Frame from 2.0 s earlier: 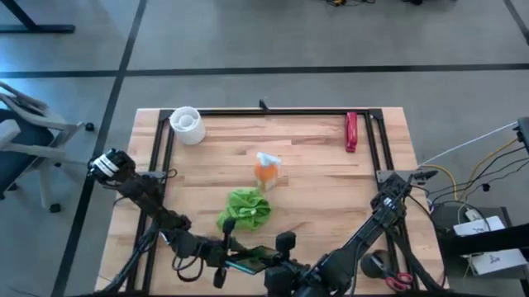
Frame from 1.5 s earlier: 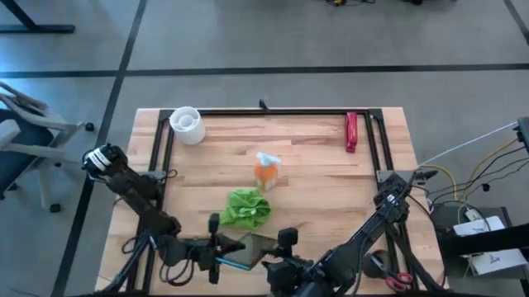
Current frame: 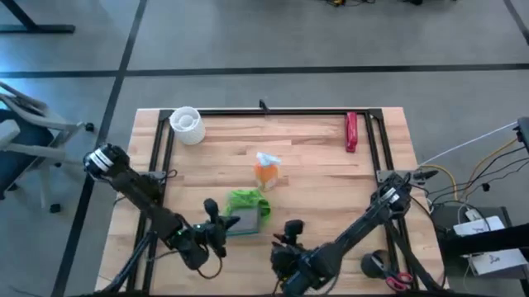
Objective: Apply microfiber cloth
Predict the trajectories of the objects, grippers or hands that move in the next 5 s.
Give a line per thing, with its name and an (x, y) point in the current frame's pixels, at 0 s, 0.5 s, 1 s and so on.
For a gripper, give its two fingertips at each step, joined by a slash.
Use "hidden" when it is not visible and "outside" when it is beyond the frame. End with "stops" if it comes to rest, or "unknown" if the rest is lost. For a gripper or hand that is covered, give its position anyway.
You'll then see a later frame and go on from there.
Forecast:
tablet with teal back: (241, 221) (218, 200) (212, 191) (225, 205) (234, 212) (237, 211) (240, 209) (241, 209) (239, 218) (241, 222) (244, 218)
green microfiber cloth: (245, 210) (245, 210) (243, 210) (249, 224) (252, 232) (251, 230) (251, 228) (253, 228) (267, 224) (268, 227) (264, 237)
left gripper: (240, 218)/(238, 222) (219, 204)/(217, 200) (212, 196)/(211, 194) (223, 210)/(222, 207) (230, 218)/(229, 215) (231, 217)/(230, 215) (232, 217)/(232, 215) (233, 218)/(232, 215) (235, 225)/(234, 223) (237, 225)/(236, 223) (237, 220)/(236, 218)
right gripper: (272, 243)/(274, 234) (244, 223)/(246, 212) (242, 215)/(244, 213) (248, 222)/(251, 220) (251, 225)/(254, 223) (249, 221)/(251, 219) (249, 218)/(251, 217) (256, 220)/(258, 218) (268, 208)/(271, 207) (267, 214)/(270, 212) (262, 228)/(264, 226)

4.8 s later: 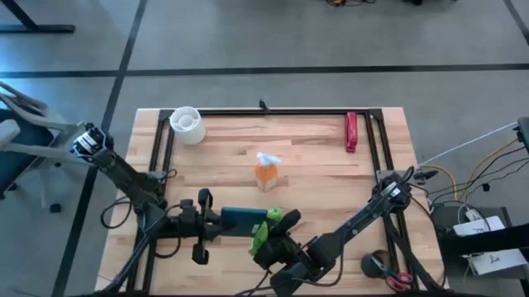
tablet with teal back: (244, 223) (243, 212) (247, 212) (248, 214) (247, 211) (246, 208) (245, 214) (250, 226) (252, 229) (249, 239) (250, 240)
green microfiber cloth: (266, 230) (260, 247) (257, 237) (248, 231) (239, 233) (238, 231) (252, 229) (254, 228) (258, 224) (276, 226) (279, 236)
left gripper: (237, 224)/(236, 222) (237, 214)/(236, 212) (239, 215)/(238, 212) (239, 218)/(238, 215) (238, 216)/(237, 213) (238, 214)/(237, 211) (238, 220)/(237, 217) (243, 231)/(243, 228) (245, 233)/(245, 230) (235, 241)/(236, 238) (236, 242)/(236, 239)
right gripper: (264, 220)/(267, 219) (259, 240)/(260, 238) (256, 231)/(258, 230) (244, 228)/(246, 226) (233, 229)/(235, 227) (232, 226)/(234, 224) (248, 227)/(250, 225) (250, 215)/(252, 213) (252, 207)/(255, 205) (275, 211)/(277, 210) (277, 232)/(279, 230)

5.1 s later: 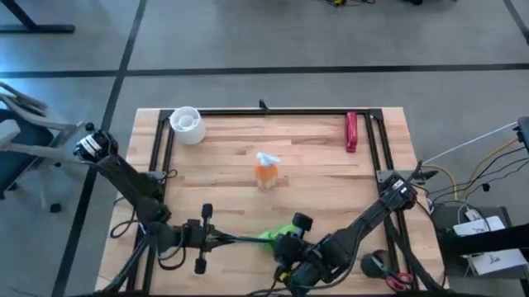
tablet with teal back: (250, 240) (243, 234) (243, 233) (241, 232) (244, 232) (251, 233) (258, 235) (262, 239) (263, 247) (263, 246) (269, 236)
green microfiber cloth: (279, 238) (268, 261) (276, 235) (269, 231) (266, 232) (267, 233) (269, 235) (270, 237) (270, 239) (270, 239) (275, 231)
left gripper: (236, 242)/(236, 238) (233, 237)/(233, 233) (230, 235)/(230, 232) (230, 234)/(230, 230) (234, 235)/(234, 232) (245, 236)/(244, 236) (256, 238)/(255, 240) (261, 248)/(259, 249) (261, 265)/(260, 262) (259, 262)/(257, 260) (270, 240)/(269, 243)
right gripper: (276, 237)/(279, 235) (270, 256)/(273, 254) (271, 234)/(273, 233) (265, 240)/(268, 236) (263, 245)/(266, 232) (273, 243)/(276, 231) (284, 242)/(285, 231) (289, 242)/(288, 231) stops

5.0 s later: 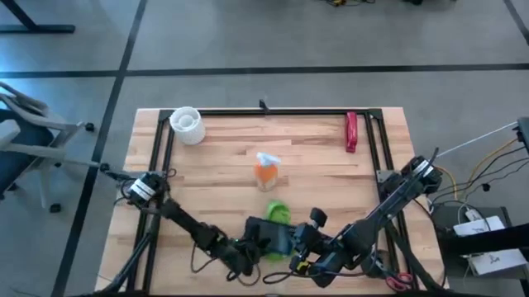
tablet with teal back: (269, 236) (278, 213) (278, 213) (275, 212) (250, 208) (236, 205) (236, 205) (237, 205) (241, 205) (241, 205) (246, 201)
green microfiber cloth: (275, 231) (280, 210) (280, 210) (280, 210) (273, 211) (273, 214) (280, 211) (281, 207) (310, 189) (312, 186) (303, 193)
left gripper: (270, 240)/(269, 243) (274, 226)/(274, 229) (247, 225)/(246, 237) (244, 224)/(243, 233) (242, 227)/(242, 235) (240, 223)/(237, 227) (236, 220)/(232, 220) (236, 220)/(232, 221) (236, 220)/(233, 223) (234, 220)/(235, 227) (241, 219)/(238, 222)
right gripper: (288, 242)/(288, 231) (288, 235)/(291, 226) (290, 225)/(292, 222) (288, 222)/(290, 219) (270, 219)/(272, 216) (272, 219)/(274, 216) (285, 223)/(286, 221) (270, 221)/(272, 218) (291, 202)/(293, 199) (297, 197)/(299, 194) (279, 204)/(281, 199)

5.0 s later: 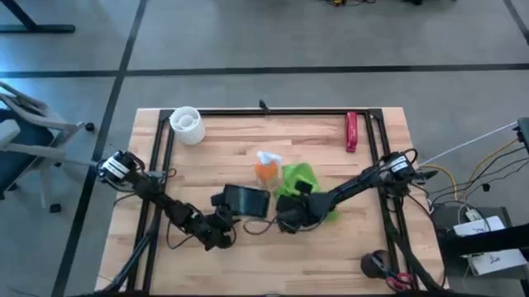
left gripper: (241, 219)/(238, 222) (239, 216)/(239, 224) (246, 223)/(245, 230) (251, 229)/(250, 235) (242, 216)/(242, 222) (226, 200)/(228, 206) (217, 178)/(217, 184) (211, 169)/(212, 174) (211, 171)/(211, 174) stops
right gripper: (279, 204)/(281, 199) (268, 200)/(269, 194) (282, 195)/(284, 189) (302, 191)/(303, 186) (313, 186)/(313, 183) (321, 181)/(321, 180) (324, 176)/(324, 174) stops

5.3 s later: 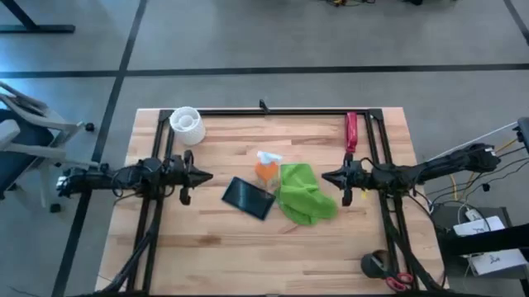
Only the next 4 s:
right gripper: (321, 177)/(321, 175) (337, 165)/(337, 163) (344, 162)/(345, 161) (338, 171)/(339, 169) (334, 178)/(334, 177) stops

